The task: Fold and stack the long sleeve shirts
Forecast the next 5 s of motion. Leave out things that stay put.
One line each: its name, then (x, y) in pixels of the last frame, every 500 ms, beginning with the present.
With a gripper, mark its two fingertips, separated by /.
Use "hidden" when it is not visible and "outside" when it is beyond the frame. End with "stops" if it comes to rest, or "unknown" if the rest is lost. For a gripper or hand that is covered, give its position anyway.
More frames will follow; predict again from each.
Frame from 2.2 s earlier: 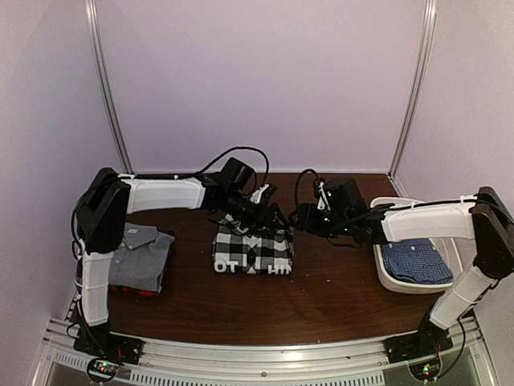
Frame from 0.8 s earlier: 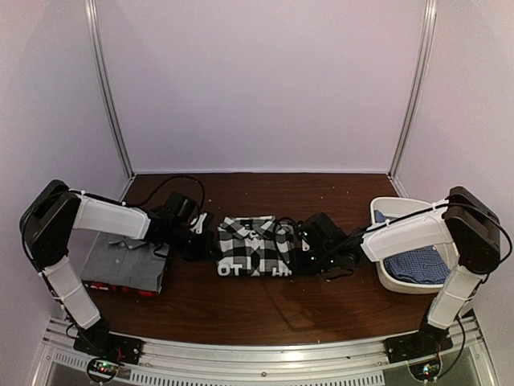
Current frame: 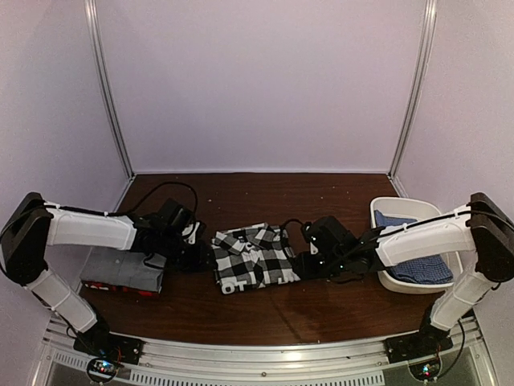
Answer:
black and white plaid shirt: (255, 258) (255, 258) (255, 258) (255, 258) (255, 255) (255, 256) (255, 256) (255, 256) (255, 256) (255, 254) (236, 247)
robot's left gripper: (209, 268)/(217, 266) (211, 232)/(221, 230) (214, 236)/(223, 235) (222, 233)/(222, 233) (225, 220)/(225, 220) (222, 224)/(226, 223) (196, 227)/(212, 223) (205, 262)/(221, 256) (218, 267)/(227, 264) (224, 263)/(225, 263) (214, 247)/(215, 246)
robot's right gripper: (292, 270)/(302, 269) (281, 232)/(292, 231) (273, 235)/(284, 234) (277, 235)/(279, 235) (285, 226)/(285, 226) (285, 233)/(294, 232) (285, 233)/(303, 231) (283, 244)/(300, 243) (282, 251)/(296, 250) (282, 254)/(283, 254) (264, 246)/(264, 246)

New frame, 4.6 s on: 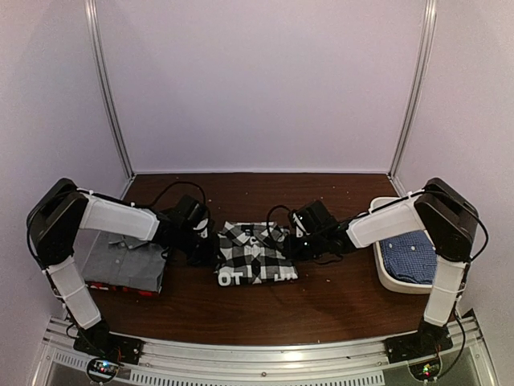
black and white plaid shirt: (255, 254) (231, 245) (168, 231) (145, 239) (130, 247) (122, 251) stops
robot's left gripper: (223, 261)/(225, 261) (206, 243)/(208, 243) (141, 226)/(143, 226) (103, 232)/(104, 232) (95, 243)/(96, 243) (85, 248)/(97, 244) (68, 223)/(94, 213) (87, 219)/(110, 206) (110, 227)/(131, 213) (110, 229)/(132, 213) (96, 253)/(116, 235)
robot's right gripper: (282, 254)/(282, 254) (255, 243)/(256, 243) (186, 231)/(186, 231) (155, 240)/(156, 240) (148, 259)/(151, 260) (164, 268)/(170, 271) (153, 247)/(163, 251) (158, 244)/(167, 248) (161, 244)/(166, 246) (165, 229)/(165, 229) (165, 226)/(173, 230)

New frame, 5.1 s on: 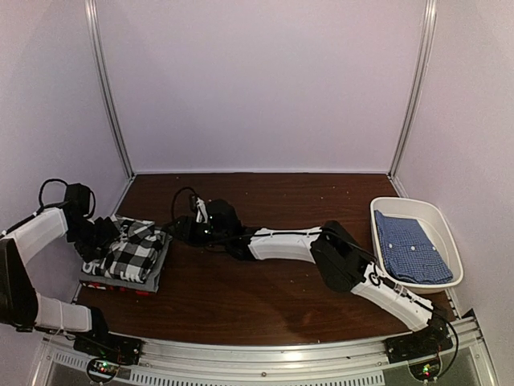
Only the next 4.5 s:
robot's left gripper: (97, 255)/(117, 237) (99, 232)/(119, 213) (134, 266)/(155, 248) (165, 235)/(191, 222) (208, 198)/(235, 196) (211, 189)/(238, 191) (209, 188)/(236, 190) stops
robot's right gripper: (166, 228)/(176, 232) (165, 213)/(181, 217) (188, 215)/(210, 217) (219, 205)/(248, 205) (282, 190)/(313, 194) (314, 188)/(345, 194) (317, 193)/(349, 199) stops

